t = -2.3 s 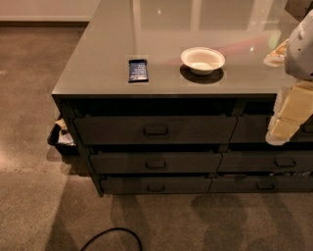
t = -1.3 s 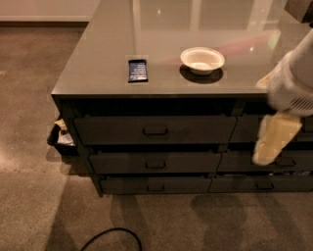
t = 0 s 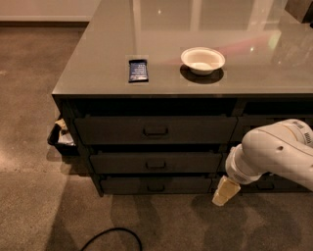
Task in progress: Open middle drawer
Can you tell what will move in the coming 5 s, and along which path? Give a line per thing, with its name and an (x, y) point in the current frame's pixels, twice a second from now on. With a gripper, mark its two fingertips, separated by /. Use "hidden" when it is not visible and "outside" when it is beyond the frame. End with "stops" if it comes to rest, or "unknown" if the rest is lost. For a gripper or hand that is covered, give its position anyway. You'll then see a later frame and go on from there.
robot gripper: (228, 156)/(217, 203) (225, 154)/(213, 201) (215, 153)/(204, 197) (201, 151)/(192, 192) (188, 149)/(180, 187) (184, 147)/(177, 185) (185, 148)/(177, 186) (187, 151)/(176, 188) (185, 151)/(173, 187) (180, 152)/(167, 186) (174, 152)/(161, 185)

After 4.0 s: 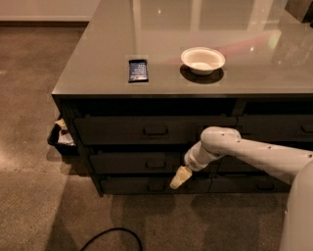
robot gripper: (185, 151)/(173, 187) (180, 152)/(167, 186) (174, 152)/(161, 185) (169, 152)/(155, 184) (166, 152)/(152, 184) (163, 151)/(148, 184) (161, 150)/(145, 183) (158, 150)/(143, 183) (156, 149)/(140, 182) (154, 150)/(143, 173) (151, 150)/(145, 163)

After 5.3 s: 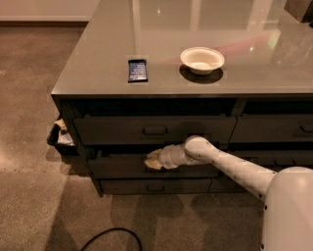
robot gripper: (147, 156)/(145, 162) (147, 161)/(145, 168) (148, 163)/(146, 170) (148, 164)/(146, 170) (149, 164)/(148, 171) (151, 165)/(149, 172) (152, 165)/(150, 172) (157, 166)/(153, 176) (166, 164)/(158, 186) (176, 162)/(162, 197) (179, 163)/(165, 195)

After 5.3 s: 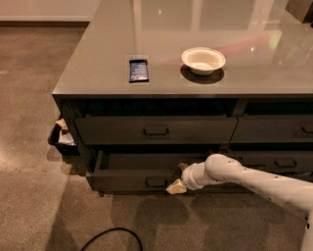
dark gray drawer with metal handle: (156, 172) (156, 175) (156, 177) (156, 177) (156, 177) (156, 179) (156, 180) (156, 184) (156, 187) stops
robot gripper: (179, 165)/(167, 190) (174, 172)/(169, 185) (173, 176)/(168, 189) (173, 175)/(168, 188) (173, 177)/(169, 190) (174, 180)/(170, 193) (174, 182)/(171, 196) (177, 193)/(175, 205) (183, 189)/(178, 221) (189, 185)/(180, 232) (191, 188)/(182, 235)

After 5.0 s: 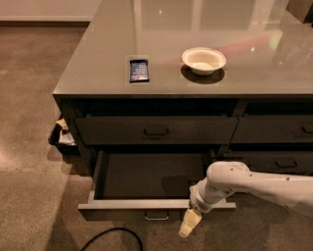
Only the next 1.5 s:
dark gray drawer with metal handle: (156, 188) (156, 189) (156, 194) (156, 202)
robot gripper: (191, 188)/(182, 235) (191, 195)/(184, 229) (191, 206)/(187, 227) (194, 198)/(189, 234)

